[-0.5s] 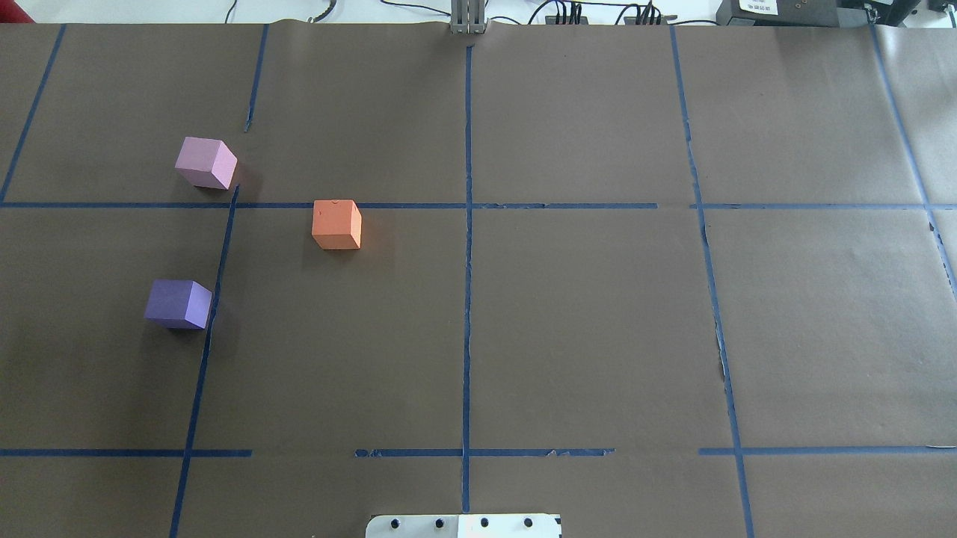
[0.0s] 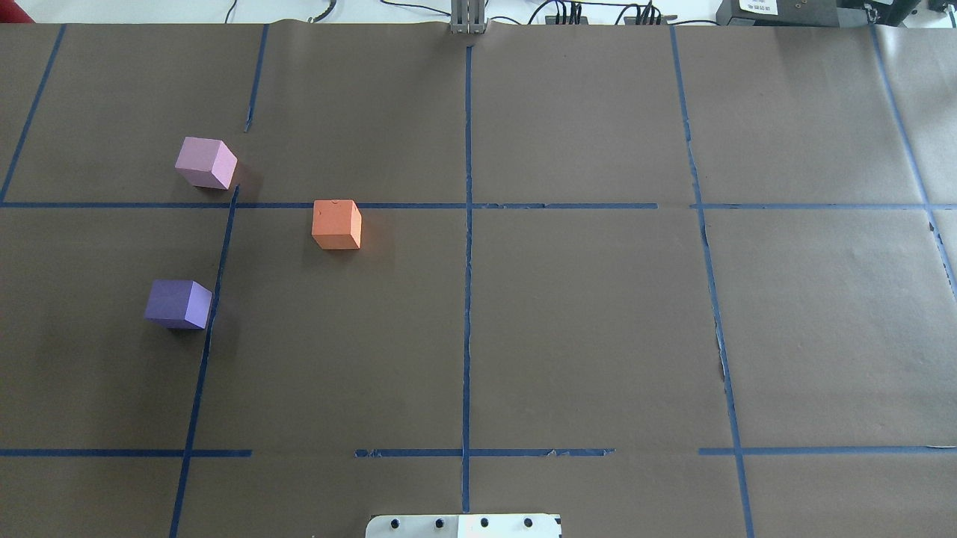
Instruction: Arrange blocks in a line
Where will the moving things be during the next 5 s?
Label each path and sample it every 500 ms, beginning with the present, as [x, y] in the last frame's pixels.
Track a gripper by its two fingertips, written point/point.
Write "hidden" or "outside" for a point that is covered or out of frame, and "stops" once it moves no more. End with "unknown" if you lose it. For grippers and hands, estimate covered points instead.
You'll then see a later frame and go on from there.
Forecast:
orange block: [336, 224] [336, 224] [336, 224] [336, 224] [336, 224] [334, 224] [285, 213] [199, 216] [190, 221] stops
robot's left gripper: outside [22, 144]/[73, 152] [228, 179]/[283, 178] [292, 197]/[346, 190] [303, 218]/[356, 213] [312, 230]/[354, 226] [274, 217]/[306, 216] [177, 218]/[210, 220] [165, 222]/[205, 225] [124, 193]/[180, 194] outside/[35, 151]

